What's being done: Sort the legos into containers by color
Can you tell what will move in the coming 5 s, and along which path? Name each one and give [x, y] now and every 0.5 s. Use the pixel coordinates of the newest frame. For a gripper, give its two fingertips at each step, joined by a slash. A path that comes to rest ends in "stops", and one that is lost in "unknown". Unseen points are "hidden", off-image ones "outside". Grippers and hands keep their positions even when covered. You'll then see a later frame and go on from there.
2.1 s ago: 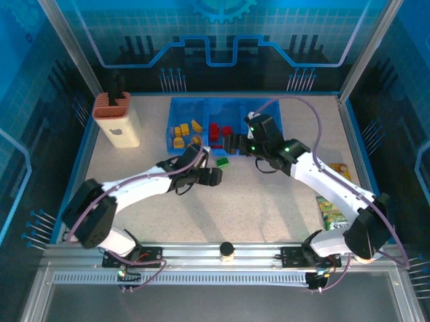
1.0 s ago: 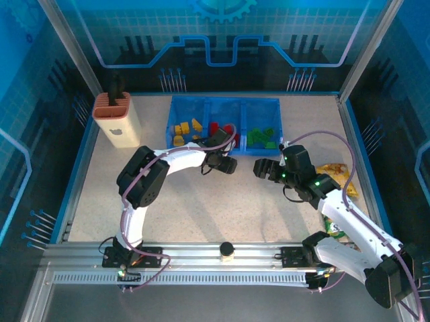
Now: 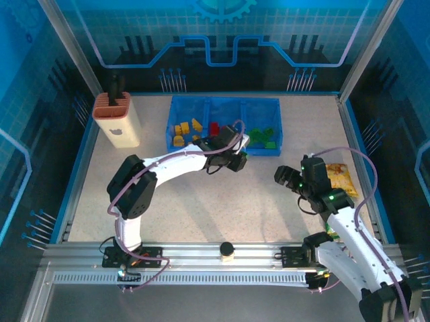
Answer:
green lego brick: [242, 156] [255, 143] [263, 135] stops
robot's left gripper: [236, 160]/[241, 162] [256, 137]/[261, 140] [256, 138]/[262, 140] [252, 134]/[264, 139] [237, 122]/[251, 128] [202, 133]/[221, 138] [173, 142]/[196, 146] [145, 161]/[170, 163] [132, 170]/[159, 170] [129, 177]/[156, 176] [125, 178]/[152, 176]
robot's right gripper: [280, 172]/[300, 181] [279, 184]/[298, 193] [278, 184]/[297, 193] [278, 184]/[297, 193] [276, 184]/[296, 192] [266, 174]/[289, 177] [253, 172]/[276, 166] [265, 168]/[290, 161] [284, 176]/[311, 173] [287, 177]/[314, 174] [287, 182]/[313, 179]

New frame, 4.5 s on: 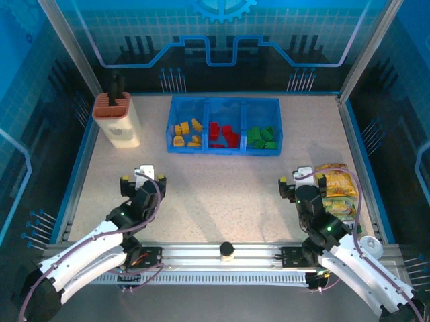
robot's left gripper: [129, 177]/[156, 176] [125, 178]/[152, 176] [123, 179]/[150, 176] [119, 181]/[145, 175] [119, 180]/[146, 174] [118, 179]/[145, 173] [118, 177]/[145, 171] [118, 175]/[144, 169] [119, 174]/[145, 168] [122, 172]/[147, 167] [123, 168]/[148, 164]
robot's right gripper: [287, 177]/[314, 174] [287, 182]/[313, 179] [287, 181]/[313, 179] [291, 179]/[318, 178] [296, 175]/[323, 177] [296, 172]/[323, 175] [295, 168]/[322, 171] [295, 167]/[321, 169] [290, 168]/[315, 169] [289, 164]/[314, 165] [287, 161]/[312, 162]

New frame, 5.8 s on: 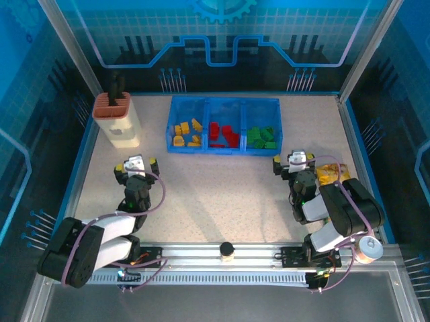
robot's left gripper: [123, 164]/[148, 159] [123, 160]/[147, 155] [126, 157]/[150, 153] [132, 156]/[156, 154] [139, 153]/[162, 153] [137, 145]/[160, 144] [139, 149]/[162, 148] stops
robot's right gripper: [279, 155]/[304, 153] [277, 157]/[301, 154] [276, 157]/[300, 153] [276, 157]/[300, 153] [281, 144]/[305, 143] [283, 148]/[306, 147] stops

